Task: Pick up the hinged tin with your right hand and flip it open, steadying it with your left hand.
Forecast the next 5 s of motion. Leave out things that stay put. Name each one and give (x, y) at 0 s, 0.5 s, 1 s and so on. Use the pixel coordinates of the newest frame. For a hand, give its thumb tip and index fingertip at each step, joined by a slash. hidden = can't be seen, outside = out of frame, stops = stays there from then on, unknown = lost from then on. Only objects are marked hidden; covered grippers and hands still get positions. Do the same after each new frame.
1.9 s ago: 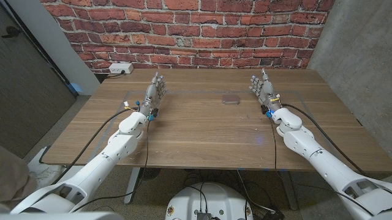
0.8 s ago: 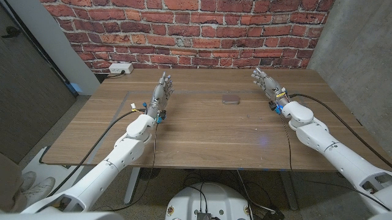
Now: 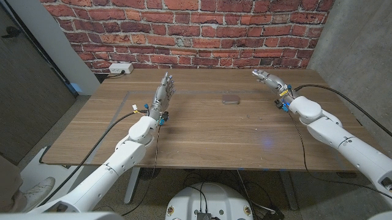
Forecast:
right hand: (253, 72)/(254, 70) (249, 75)/(252, 69) (244, 78)/(250, 68) (240, 80)/(246, 67) (236, 83)/(241, 67) (232, 88)/(236, 70) (231, 91)/(231, 73) (231, 94)/(229, 77) (230, 98)/(227, 80) (231, 101)/(227, 83) (232, 103)/(227, 86)

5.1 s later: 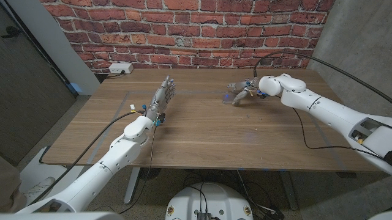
hinged metal tin: (230, 99) (230, 99) (230, 99) (230, 99) (230, 99) (230, 99) (230, 99) (230, 99) (229, 92) (228, 84) (227, 77)
right hand: (233, 104)/(227, 86) (234, 105)/(228, 88) (234, 105)/(228, 89) (235, 105)/(228, 89) (235, 106)/(228, 90) (234, 106)/(227, 90) (234, 106)/(227, 90) (233, 106)/(227, 90) (231, 98)/(227, 82) (230, 91)/(229, 74) (232, 83)/(228, 68)

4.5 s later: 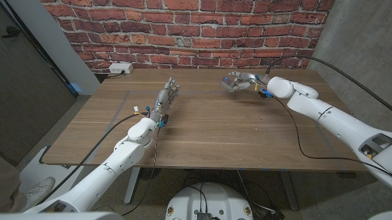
hinged metal tin: (228, 84) (227, 77) (227, 76) (227, 75) (224, 74) (221, 72) (219, 71) (217, 71) (215, 71) stops
left hand: (171, 78)/(175, 81) (171, 74)/(178, 81) (175, 72)/(175, 75) (179, 71)/(172, 68) (184, 70)/(175, 66) (188, 70)/(178, 64) (191, 71)/(181, 63) (193, 72)/(182, 62) (196, 72)/(183, 61) (198, 73)/(185, 60) (200, 72)/(189, 58)
right hand: (230, 91)/(229, 74) (232, 83)/(228, 68) (230, 82)/(227, 68) (229, 81)/(226, 68) (225, 80)/(224, 67) (222, 79)/(221, 66) (220, 77)/(219, 66) (218, 77)/(217, 65) (216, 77)/(216, 65) stops

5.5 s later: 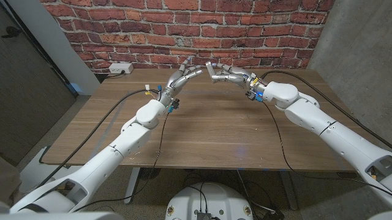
left hand: (202, 71)/(194, 56) (203, 71)/(193, 56) (204, 71)/(193, 56) (205, 71)/(194, 57) (206, 71)/(196, 57) (208, 71)/(197, 56) (208, 72)/(197, 56) (208, 72)/(198, 57) stops

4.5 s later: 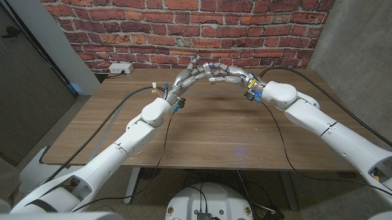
right hand: (209, 79)/(209, 65) (211, 79)/(211, 65) (211, 78)/(211, 65) (212, 77)/(211, 64) (212, 77)/(211, 65) (214, 77)/(212, 66) (215, 77)/(213, 68) (216, 76)/(214, 68) (217, 74)/(215, 69) (215, 73)/(213, 71) (213, 72)/(210, 73)

